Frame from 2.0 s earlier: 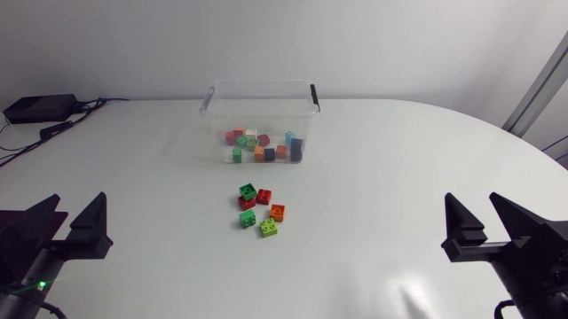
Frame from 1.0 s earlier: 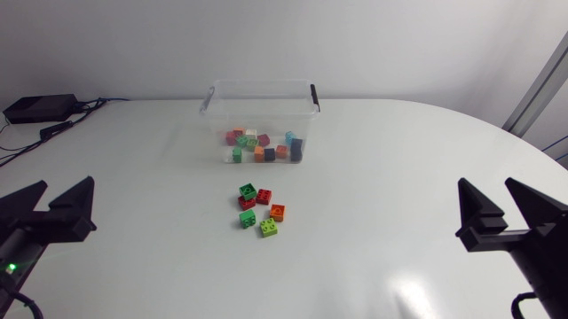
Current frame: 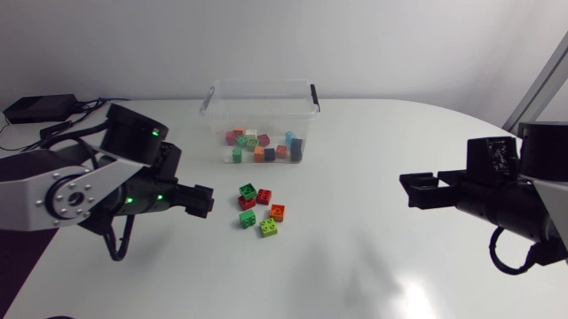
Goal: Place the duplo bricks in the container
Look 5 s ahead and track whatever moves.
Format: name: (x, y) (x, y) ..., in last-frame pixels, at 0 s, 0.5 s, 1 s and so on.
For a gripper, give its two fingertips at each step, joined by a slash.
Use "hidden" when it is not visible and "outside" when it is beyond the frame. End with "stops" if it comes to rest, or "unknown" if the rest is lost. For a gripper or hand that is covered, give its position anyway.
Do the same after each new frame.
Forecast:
green duplo brick: (248, 218) (248, 218) (248, 218) (248, 218) hidden hidden hidden (223, 164) (214, 144) (216, 129) (223, 112)
robot's left gripper: (171, 193)/(209, 203) (213, 200)/(238, 222) (229, 208)/(247, 231) (235, 213)/(248, 230) (244, 221)/(252, 234) (247, 224)/(251, 231) (238, 206)/(243, 213) (221, 173)/(227, 178) (212, 152)/(218, 156) (217, 136)/(223, 139) (220, 112)/(227, 114)
robot's right gripper: (395, 184)/(435, 181) (373, 208)/(407, 195) (355, 229)/(380, 203) (344, 236)/(367, 209) (333, 239)/(354, 211) (328, 243)/(347, 215) (295, 244)/(307, 209) (277, 248)/(279, 213) (270, 254)/(266, 220) (272, 246)/(269, 227) (274, 244)/(272, 232)

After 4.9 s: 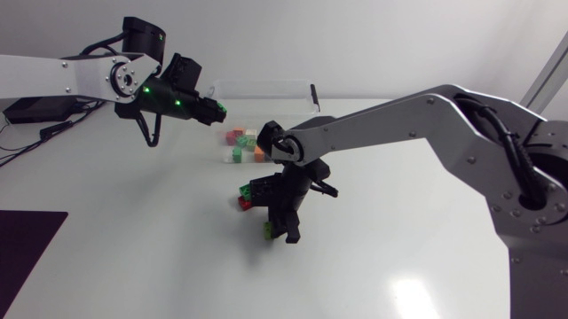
green duplo brick: (219, 110) (239, 122) (259, 133) (274, 143) stops
lime duplo brick: (271, 229) (274, 222) (278, 214) (281, 197) (284, 147) (287, 97) (285, 92) (283, 86) (280, 80) (276, 131) (279, 149)
robot's left gripper: (220, 117)/(226, 120) (224, 87)/(231, 89) (231, 84)/(239, 86) (226, 91)/(251, 97) (214, 128)/(237, 143) (225, 155)/(244, 176) (230, 168)/(247, 190) (234, 179)/(250, 200) (238, 181)/(253, 202) (247, 189)/(252, 198) (244, 184)/(249, 192)
robot's right gripper: (275, 242)/(273, 231) (274, 238)/(273, 225) (279, 236)/(278, 223) (286, 215)/(286, 203) (288, 156)/(292, 145) (285, 111)/(291, 103) (281, 92)/(289, 85) (278, 90)/(286, 85) (277, 91)/(285, 86) (274, 91)/(292, 81) (283, 97)/(306, 83)

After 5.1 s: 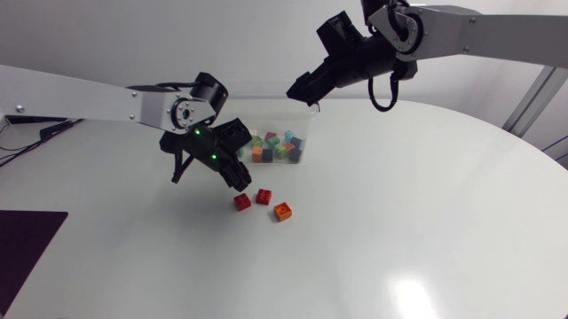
orange duplo brick: (282, 211) (282, 211) (282, 211) (282, 211) (282, 211) (283, 210) (287, 204) (290, 181) (294, 149) (300, 120) (296, 93)
robot's left gripper: (244, 178)/(249, 186) (247, 147)/(253, 155) (238, 103)/(246, 108) (238, 71)/(248, 76) (240, 69)/(249, 73) (224, 70)/(249, 82) (215, 110)/(238, 130) (225, 160)/(242, 184) (231, 186)/(245, 209) (240, 199)/(250, 216) (239, 198)/(244, 206)
robot's right gripper: (284, 102)/(308, 86) (280, 172)/(300, 151) (280, 202)/(300, 182) (279, 216)/(300, 198) (273, 220)/(295, 203) (274, 218)/(294, 203) (281, 219)/(291, 211) (281, 185)/(291, 178) (288, 156)/(298, 150) (290, 126)/(300, 121) (287, 96)/(298, 93)

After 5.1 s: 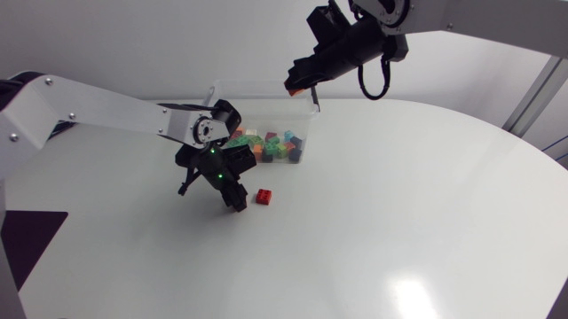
orange duplo brick: (295, 88) (282, 86) (277, 97) (284, 139) (284, 139) (284, 139) hidden hidden hidden hidden hidden
red duplo brick: (240, 202) (236, 185) (233, 162) (231, 126) (234, 81) (243, 75) (245, 147) stops
red duplo brick: (264, 197) (264, 197) (264, 197) (264, 197) (264, 197) (264, 197) (264, 197) (264, 197) (264, 197) (265, 198) (267, 175)
robot's left gripper: (238, 200)/(243, 208) (234, 183)/(239, 192) (229, 158)/(235, 167) (228, 119)/(235, 127) (230, 76)/(238, 82) (239, 70)/(247, 75) (231, 67)/(255, 79) (196, 65)/(225, 82) (184, 88)/(211, 107) (172, 116)/(199, 135) (153, 131)/(183, 151)
robot's right gripper: (284, 93)/(294, 90) (275, 91)/(284, 88) (268, 95)/(284, 90) (272, 97)/(297, 89) (283, 139)/(306, 124) (278, 181)/(297, 160) (271, 208)/(285, 184) (264, 210)/(275, 186) (260, 210)/(270, 188) (262, 209)/(267, 196) (270, 200)/(274, 190)

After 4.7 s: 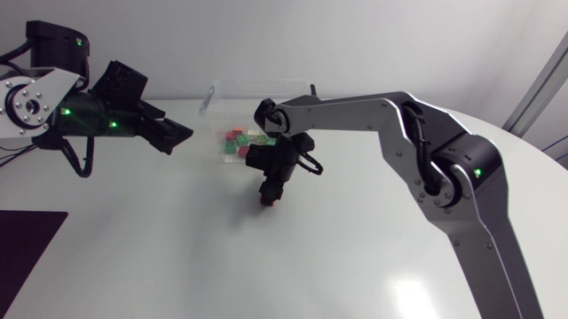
red duplo brick: (266, 198) (268, 159) (270, 120) (270, 90) (268, 88) (269, 111) (270, 133) (271, 147) stops
robot's left gripper: (167, 119)/(195, 138) (142, 133)/(174, 154) (127, 145)/(164, 165) (123, 155)/(161, 176) (113, 163)/(153, 183) (104, 166)/(147, 185) (96, 173)/(141, 188) (89, 176)/(136, 190) (80, 177)/(129, 190) (70, 179)/(121, 190) (61, 180)/(113, 189)
robot's right gripper: (267, 209)/(271, 200) (267, 178)/(272, 168) (266, 127)/(274, 119) (270, 93)/(279, 87) (262, 92)/(271, 86) (270, 101)/(294, 86) (318, 85)/(353, 66) (364, 100)/(407, 79) (403, 131)/(452, 112) (434, 154)/(489, 137) (459, 171)/(519, 158)

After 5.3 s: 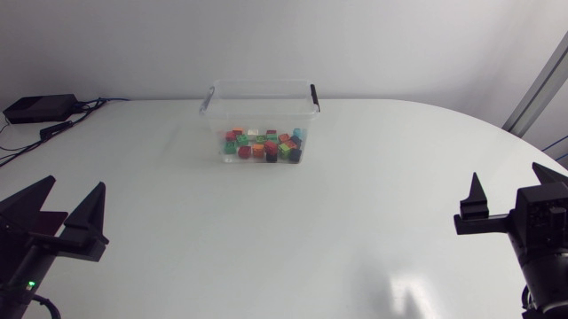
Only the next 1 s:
robot's left gripper: (59, 180)/(111, 188) (60, 186)/(112, 191) (68, 193)/(118, 196)
robot's right gripper: (465, 180)/(527, 169) (459, 190)/(520, 182) (447, 195)/(501, 192)

